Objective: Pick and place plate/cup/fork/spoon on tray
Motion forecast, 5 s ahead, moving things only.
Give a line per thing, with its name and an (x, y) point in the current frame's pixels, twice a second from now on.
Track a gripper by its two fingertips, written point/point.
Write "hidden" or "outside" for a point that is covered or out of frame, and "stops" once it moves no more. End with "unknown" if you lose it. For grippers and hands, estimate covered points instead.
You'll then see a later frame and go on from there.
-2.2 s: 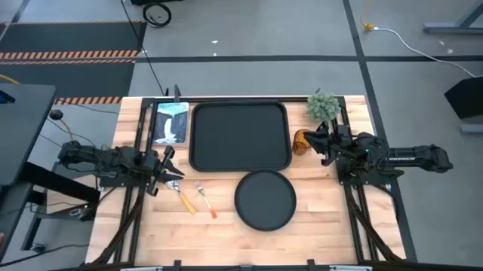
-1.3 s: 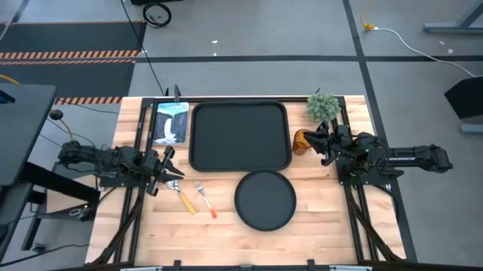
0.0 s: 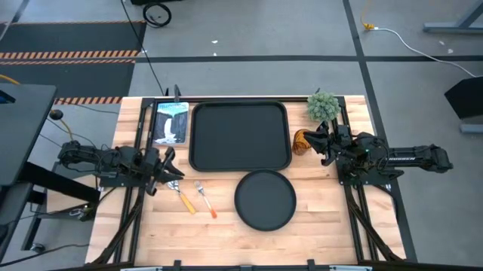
amber glass cup: (303, 142) (303, 142) (303, 142) (303, 142) (303, 142) (303, 142) (303, 142) (302, 137) (301, 128) (291, 119) (278, 112)
robot's left gripper: (184, 175)/(182, 178) (182, 173)/(181, 175) (183, 166)/(182, 169) (174, 157)/(174, 160) (175, 154)/(175, 157) (176, 139)/(176, 142) stops
robot's right gripper: (304, 136)/(303, 133) (305, 132)/(305, 129) (305, 123)/(306, 120) (299, 123)/(302, 120) (299, 128)/(304, 123) (306, 133)/(310, 127) (307, 137)/(310, 131) (309, 135)/(309, 135) (308, 130)/(308, 130) (293, 111)/(293, 110) (280, 105)/(280, 104)

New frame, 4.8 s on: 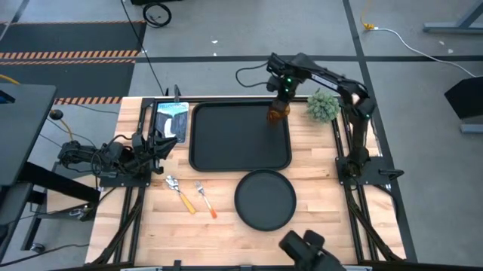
robot's right gripper: (281, 105)/(281, 105) (282, 104)/(282, 104) (284, 100)/(284, 100) (283, 99)/(284, 97) (281, 97)/(284, 94) (277, 92)/(282, 87) (255, 123)/(256, 115) (253, 159)/(253, 150) (256, 174)/(256, 164) (269, 183)/(271, 174) (285, 186)/(290, 178)

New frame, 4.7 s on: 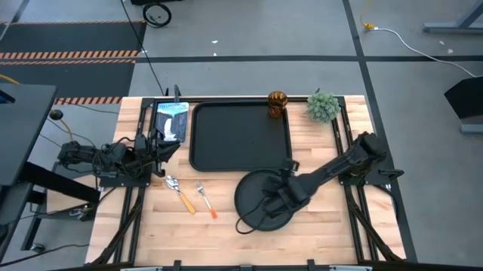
round black plate: (265, 200) (265, 200) (265, 200) (268, 204) (270, 208) (264, 202) (260, 187) (260, 165) (260, 142) stops
robot's right gripper: (276, 184)/(279, 176) (290, 186)/(296, 180) (289, 188)/(294, 183) (289, 187)/(291, 185) (289, 186)/(289, 185) (281, 182)/(281, 181) (277, 166)/(277, 166) (280, 148)/(280, 148) (284, 133)/(284, 133) (287, 132)/(287, 132) (287, 135)/(290, 134)

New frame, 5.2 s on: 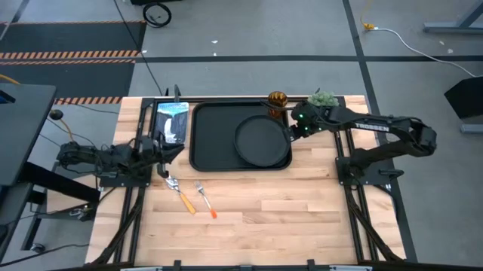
robot's left gripper: (184, 145)/(184, 147) (193, 155)/(193, 157) (199, 168)/(199, 169) (202, 183)/(203, 184) (199, 194)/(202, 194) (200, 197)/(208, 198) (202, 199)/(208, 199) (203, 201)/(206, 202) (206, 205)/(207, 206) stops
robot's right gripper: (288, 134)/(291, 133) (281, 134)/(284, 131) (270, 145)/(272, 142) (265, 162)/(266, 158) (261, 175)/(261, 171) (260, 182)/(260, 178) (259, 186)/(259, 182) stops

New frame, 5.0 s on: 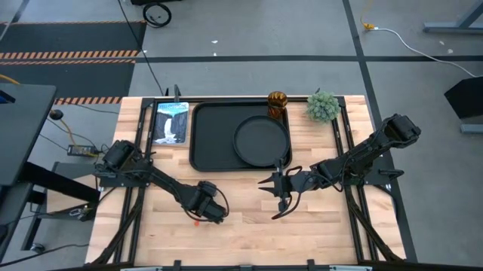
fork with orange handle: (202, 205) (203, 202) (207, 187) (211, 172) (213, 160) (214, 150) (214, 140) (216, 137) (218, 137) (221, 137) (223, 138)
robot's left gripper: (207, 206)/(208, 206) (209, 204)/(209, 204) (213, 194)/(213, 194) (218, 177)/(218, 177) (213, 152)/(214, 152) (211, 142)/(211, 142) (215, 133)/(215, 133) (216, 135)/(216, 135) (219, 135)/(220, 135) (225, 134)/(227, 136) (217, 135)/(219, 137)
robot's right gripper: (259, 188)/(258, 184) (259, 188)/(258, 184) (259, 188)/(258, 184) (259, 188)/(258, 184) (259, 177)/(260, 173) (260, 170)/(261, 167) (260, 172)/(261, 168) (259, 174)/(260, 170) stops

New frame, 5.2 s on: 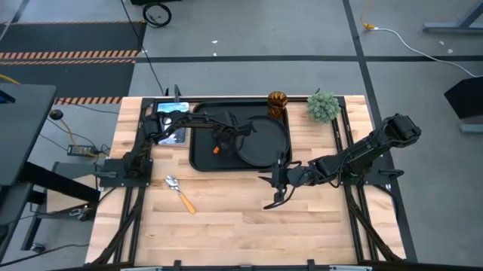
round black plate: (260, 141) (265, 141) (267, 141) (267, 141) (267, 141) (267, 141) (270, 141) stops
fork with orange handle: (223, 138) (229, 139) (231, 139) hidden hidden hidden hidden hidden hidden (235, 141) (235, 141)
black rectangular tray: (240, 136) (243, 136) (245, 136) (245, 136) (245, 136) (245, 136) (248, 136) stops
robot's left gripper: (217, 139)/(219, 141) (224, 147)/(225, 149) (226, 147)/(227, 149) (225, 152)/(226, 153) (223, 151)/(224, 153) (223, 153)/(224, 155) (227, 153)/(227, 155) (232, 153)/(233, 154) (237, 148)/(238, 150) (235, 138)/(238, 140) (234, 139)/(238, 142)

